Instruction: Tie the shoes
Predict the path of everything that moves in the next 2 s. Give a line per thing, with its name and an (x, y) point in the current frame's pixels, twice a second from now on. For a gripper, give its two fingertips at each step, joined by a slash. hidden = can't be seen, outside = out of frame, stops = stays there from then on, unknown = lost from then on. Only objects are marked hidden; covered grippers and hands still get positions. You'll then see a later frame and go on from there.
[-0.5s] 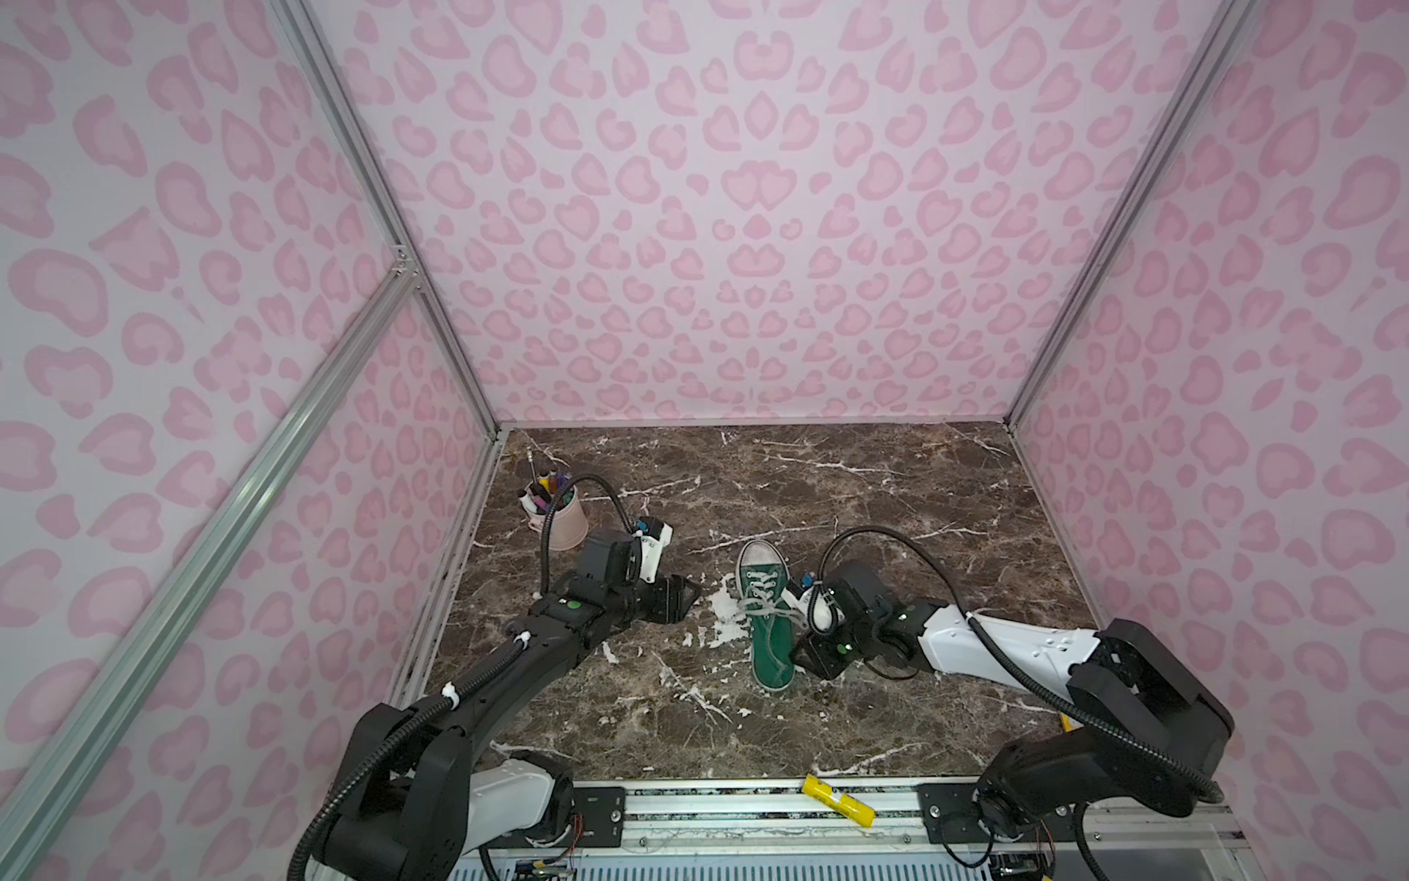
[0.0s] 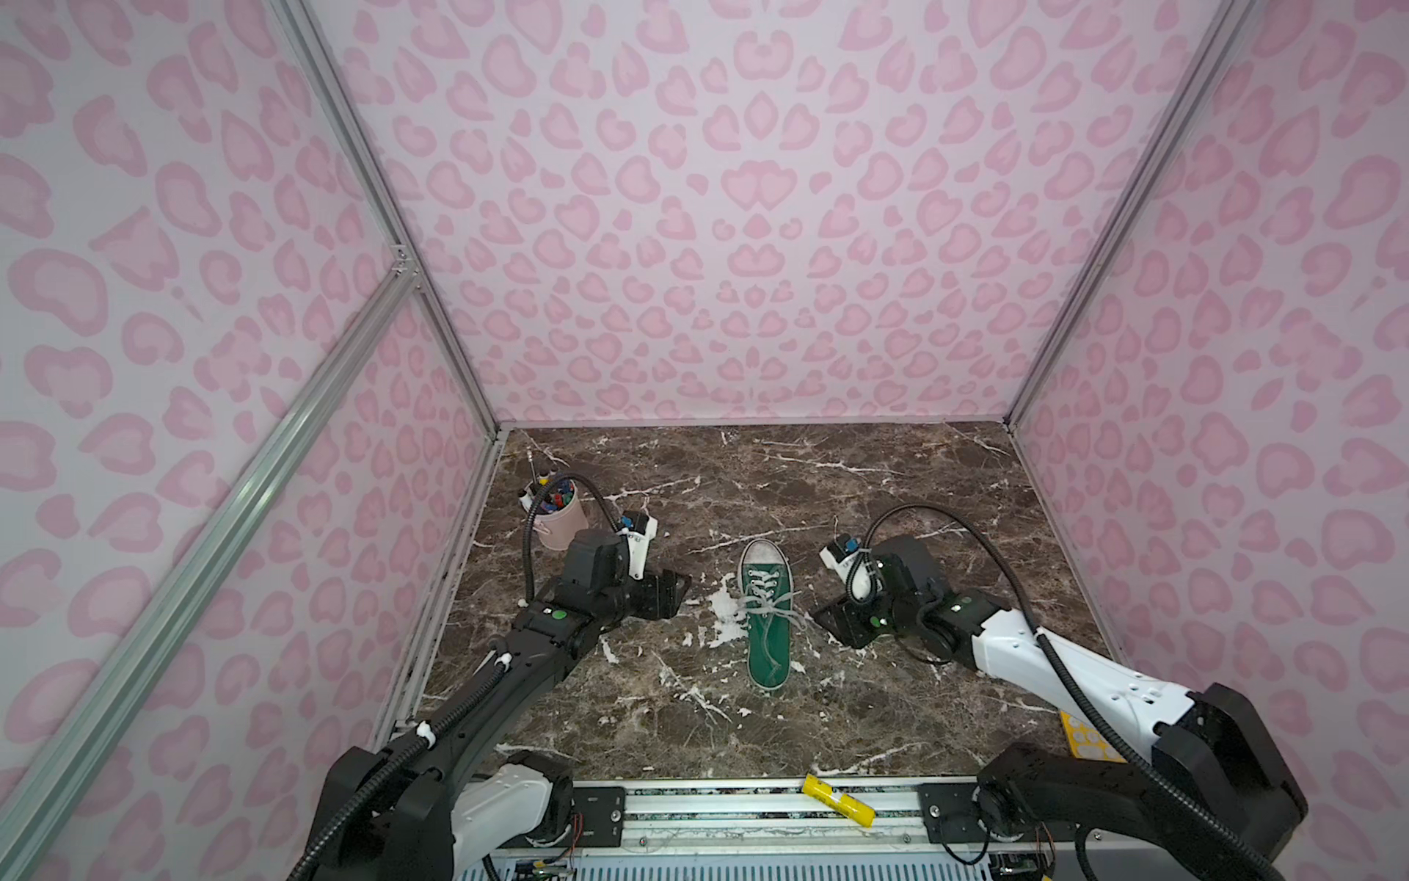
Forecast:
robot's left gripper: (652, 572)/(688, 578) (588, 510)/(644, 513) (544, 529)/(601, 518) (519, 563)/(574, 549) (529, 554)/(582, 544)
robot's right gripper: (817, 616)/(835, 605) (882, 562)/(932, 557) (934, 545)/(990, 554) stops

